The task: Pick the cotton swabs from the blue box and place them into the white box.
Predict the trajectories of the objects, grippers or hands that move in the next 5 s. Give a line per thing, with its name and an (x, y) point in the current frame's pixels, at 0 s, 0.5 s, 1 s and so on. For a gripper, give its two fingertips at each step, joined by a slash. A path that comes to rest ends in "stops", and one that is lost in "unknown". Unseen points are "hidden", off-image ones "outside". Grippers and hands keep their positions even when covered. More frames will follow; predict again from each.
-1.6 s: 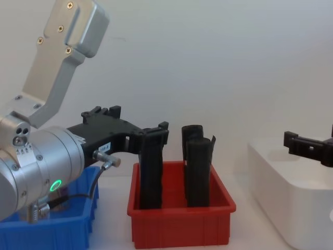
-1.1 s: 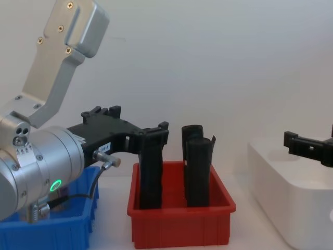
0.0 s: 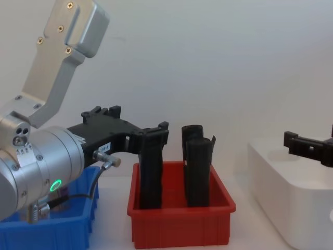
left gripper: (164, 131)/(117, 114) (161, 132)/(114, 115) (158, 133)/(111, 117) (148, 136)/(101, 122) (125, 143)/(79, 133) (106, 157)/(59, 149) (84, 169)/(38, 163) (67, 178)/(22, 174) (57, 186)/(12, 182) (51, 193)/(11, 190) (47, 194)/(23, 193)

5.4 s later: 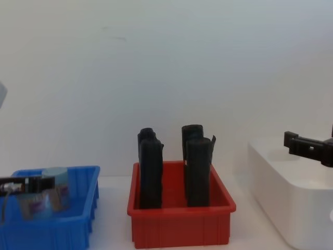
cotton swab jar with light blue lid: (35, 199) (58, 160) (94, 126) (137, 113) (181, 106) (198, 106) (202, 106) (200, 106) (197, 105) stops
left gripper: (50, 183)/(28, 182) (74, 140)/(51, 137) (112, 106)/(87, 104) (156, 91)/(130, 89) (202, 80)/(174, 78) (220, 79)/(191, 78) (225, 78)/(197, 77) stops
right gripper: (289, 139)/(332, 131) (289, 139)/(332, 131) (289, 139)/(332, 131) (289, 139)/(332, 131) (289, 139)/(332, 131) (281, 140)/(327, 130) (248, 143)/(291, 129) (207, 144)/(247, 125) (178, 142)/(217, 121) (178, 137)/(217, 118) (181, 130)/(214, 117)

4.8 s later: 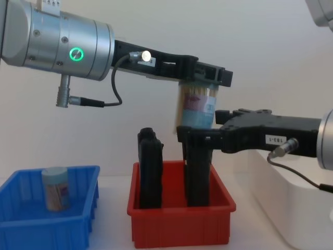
cotton swab jar with light blue lid: (197, 105) (196, 103) (194, 97) (194, 98) (195, 107) (214, 116) (255, 114) (301, 111) (327, 119) (321, 140) (302, 165)
left gripper: (227, 78)/(198, 77) (226, 76)/(197, 76) (228, 77)/(194, 76) (232, 79)/(188, 77) (234, 79)/(186, 77) stops
right gripper: (182, 134)/(220, 117) (180, 125)/(205, 116) (176, 115)/(195, 109) (173, 113)/(191, 107) (174, 123)/(193, 116) (193, 132)/(212, 126) (233, 130)/(254, 126) (281, 127)/(302, 124) (311, 135)/(328, 134) (317, 142)/(332, 140) (315, 143)/(332, 140)

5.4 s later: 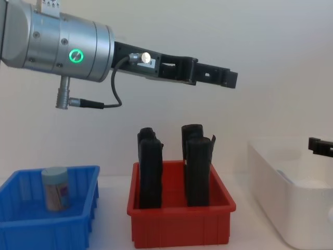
left gripper: (232, 80)/(185, 77) (214, 99)/(170, 91) (196, 117)/(154, 103) (179, 125)/(134, 109) (166, 131)/(118, 114) stops
right gripper: (313, 144)/(332, 141) (300, 142)/(332, 136) (290, 139)/(332, 132) (289, 139)/(332, 131) (289, 139)/(332, 131) (288, 139)/(332, 131) (280, 139)/(325, 130) (255, 141)/(297, 131) (231, 142)/(270, 132) (208, 146)/(244, 135) (191, 152)/(225, 141)

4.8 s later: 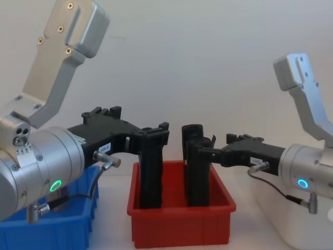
black roll of garbage bags: (198, 182) (198, 182) (198, 181) (198, 162) (200, 141) (215, 117) (263, 108) (290, 133) (312, 165) (325, 184) (325, 199)
right gripper: (195, 150)/(231, 139) (185, 155)/(216, 144) (181, 154)/(203, 147) (183, 133)/(205, 127) (187, 111)/(209, 106) (202, 86)/(224, 82) (249, 76)/(272, 72) (276, 82)/(298, 79) (299, 93)/(320, 91) (311, 101)/(332, 99) (312, 98)/(332, 97)

